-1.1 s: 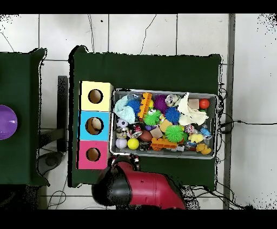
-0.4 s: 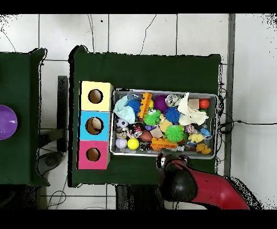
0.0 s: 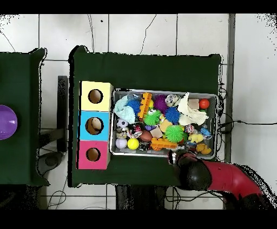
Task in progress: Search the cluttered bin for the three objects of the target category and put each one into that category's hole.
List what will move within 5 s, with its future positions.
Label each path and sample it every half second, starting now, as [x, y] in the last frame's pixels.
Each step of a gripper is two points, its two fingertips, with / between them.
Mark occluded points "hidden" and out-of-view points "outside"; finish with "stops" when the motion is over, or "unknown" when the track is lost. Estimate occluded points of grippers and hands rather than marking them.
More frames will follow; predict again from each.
gripper: [174, 151]/[183, 150] [177, 143]/[185, 140] [183, 139]/[191, 136] [190, 135]/[197, 132] [189, 130]/[197, 127] [189, 129]/[196, 125] [192, 133]/[199, 129] [194, 137]/[201, 133] [192, 136]/[199, 132] [186, 132]/[193, 128] [186, 127]/[188, 125]

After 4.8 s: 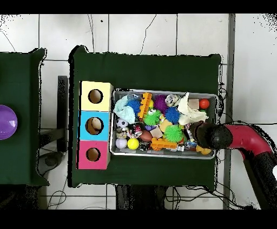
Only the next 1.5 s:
crumpled red and white paper ball: [188, 127] [187, 125] [186, 123] [181, 123]
gripper: [184, 130]/[191, 126] [186, 122]/[186, 122] [186, 118]/[186, 118] [185, 122]/[185, 122]

